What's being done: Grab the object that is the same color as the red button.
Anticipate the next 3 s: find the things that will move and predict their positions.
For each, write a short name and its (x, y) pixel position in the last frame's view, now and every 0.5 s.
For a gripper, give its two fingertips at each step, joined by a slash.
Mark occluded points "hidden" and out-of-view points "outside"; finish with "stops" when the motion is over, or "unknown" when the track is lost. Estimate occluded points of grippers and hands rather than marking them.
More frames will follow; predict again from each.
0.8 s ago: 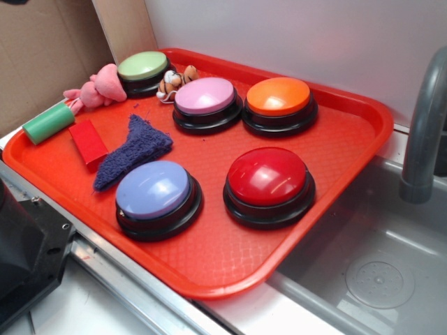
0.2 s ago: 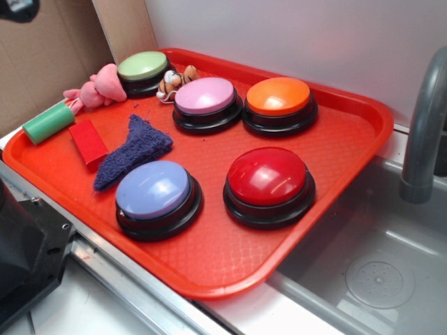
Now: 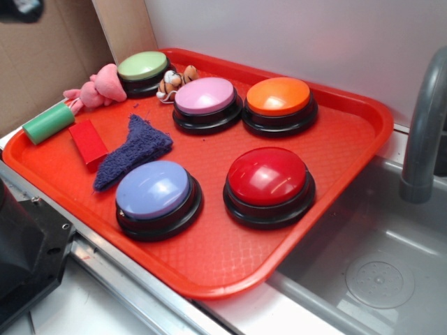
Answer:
red rectangular block: (89, 145) (89, 145) (89, 145) (88, 146) (86, 147) (82, 141) (75, 120)
robot's right gripper: outside/(32, 22) (17, 68)/(74, 52) (48, 113)/(100, 95) (58, 145)/(105, 124) (68, 154)/(106, 135) (68, 153)/(101, 138) (67, 98)/(103, 93)

